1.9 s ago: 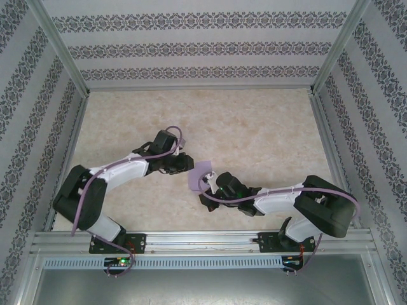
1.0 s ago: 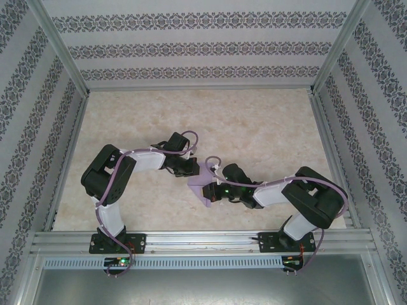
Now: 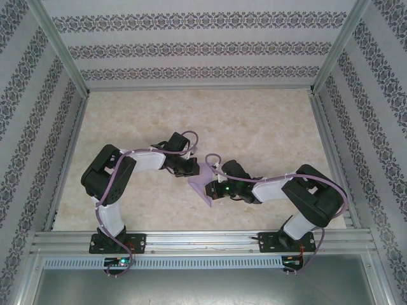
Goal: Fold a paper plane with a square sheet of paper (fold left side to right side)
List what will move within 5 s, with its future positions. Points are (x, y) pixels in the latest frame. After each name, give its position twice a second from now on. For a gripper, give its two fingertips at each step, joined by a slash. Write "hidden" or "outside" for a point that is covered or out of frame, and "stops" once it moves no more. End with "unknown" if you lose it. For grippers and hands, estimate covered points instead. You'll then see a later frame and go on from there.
robot's left gripper: (198, 174)/(199, 174) (198, 174)/(199, 174) (198, 174)/(199, 174) (198, 174)/(201, 173) (190, 160)/(193, 160) (181, 173)/(182, 173) (189, 177)/(189, 177) (197, 185)/(198, 184) stops
robot's right gripper: (205, 190)/(205, 190) (206, 189)/(206, 189) (206, 189)/(206, 189) (206, 189)/(206, 189) (206, 189)/(206, 189) (206, 189)/(206, 189) (206, 190)/(206, 190) (206, 190)/(206, 190) (206, 190)/(206, 190) (206, 190)/(208, 189) (211, 184)/(215, 183)

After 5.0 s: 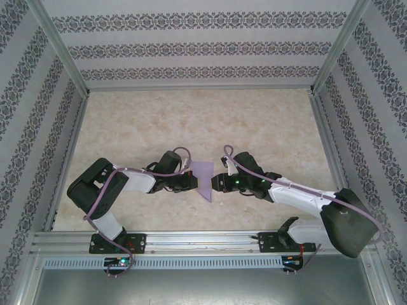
robot's left gripper: (198, 186)/(198, 186) (199, 186)/(199, 186) (199, 186)/(199, 186) (199, 186)/(199, 186) (199, 186)/(199, 186) (199, 186)/(199, 186) (199, 186)/(199, 186) (200, 181)/(201, 181) (196, 171)/(196, 171) (200, 188)/(200, 188) (204, 191)/(204, 191)
robot's right gripper: (211, 184)/(216, 183) (203, 198)/(203, 198) (203, 199)/(203, 199) (204, 203)/(204, 203) (203, 205)/(203, 205) (201, 197)/(201, 197) (204, 200)/(204, 200) stops

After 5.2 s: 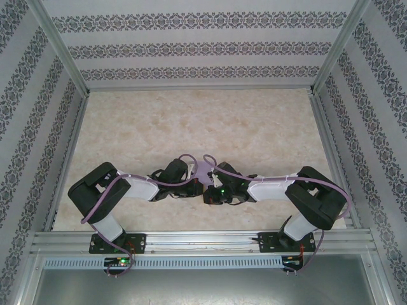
robot's left gripper: (204, 191)/(204, 191) (203, 188)/(203, 188) (199, 183)/(199, 183) (188, 170)/(188, 170) (184, 168)/(184, 168) (192, 179)/(192, 179) (201, 184)/(201, 184) stops

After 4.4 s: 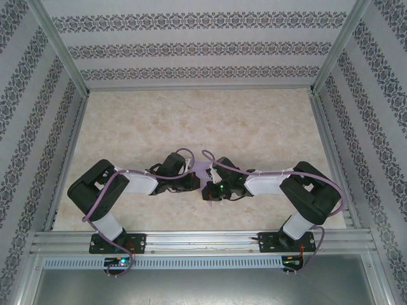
robot's left gripper: (200, 185)/(200, 185) (200, 185)/(200, 185) (200, 184)/(200, 184) (200, 184)/(200, 184) (198, 181)/(198, 181) (203, 189)/(203, 189) (204, 190)/(204, 190) (199, 186)/(199, 186) (188, 176)/(188, 176) (175, 171)/(177, 171) (173, 180)/(179, 178)
robot's right gripper: (203, 198)/(203, 198) (205, 203)/(205, 203) (213, 205)/(213, 205) (206, 194)/(206, 194) (209, 198)/(209, 198) (208, 197)/(208, 197) (208, 197)/(208, 197) (208, 197)/(208, 197) (208, 197)/(208, 197) (208, 196)/(212, 196) (212, 180)/(220, 178)

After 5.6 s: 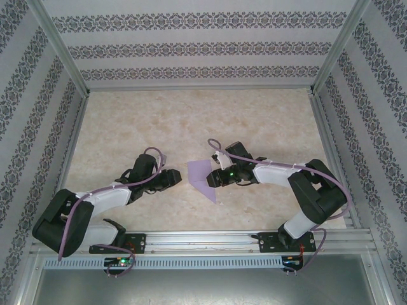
robot's left gripper: (176, 180)/(182, 178) (177, 180)/(182, 177) (182, 175)/(188, 172) (189, 172)/(194, 169) (194, 171)/(194, 171) (196, 168)/(196, 168) (197, 168)/(197, 168) (196, 167)/(196, 167) (195, 167)/(197, 166) (175, 164)/(180, 162) (176, 175)/(181, 173)
robot's right gripper: (208, 182)/(214, 180) (209, 182)/(211, 182) (211, 179)/(211, 179) (212, 179)/(212, 179) (214, 178)/(219, 177) (211, 189)/(219, 184) (204, 193)/(212, 187) (205, 192)/(212, 188) (209, 189)/(209, 189) (208, 192)/(208, 192) (204, 195)/(204, 195)

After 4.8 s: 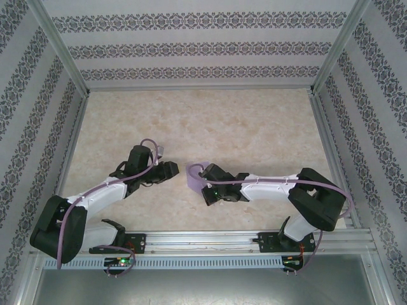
robot's left gripper: (174, 172)/(180, 170) (182, 181)/(187, 179) (193, 178)/(199, 176) (192, 175)/(199, 173) (189, 177)/(196, 175) (193, 179)/(200, 177) stops
robot's right gripper: (206, 194)/(206, 194) (204, 195)/(204, 195) (203, 195)/(203, 195) (203, 195)/(203, 195) (203, 194)/(203, 194) (203, 195)/(203, 195) (203, 194)/(203, 194) (205, 184)/(209, 185) (202, 182)/(206, 183) (204, 184)/(204, 184) (206, 182)/(206, 182)

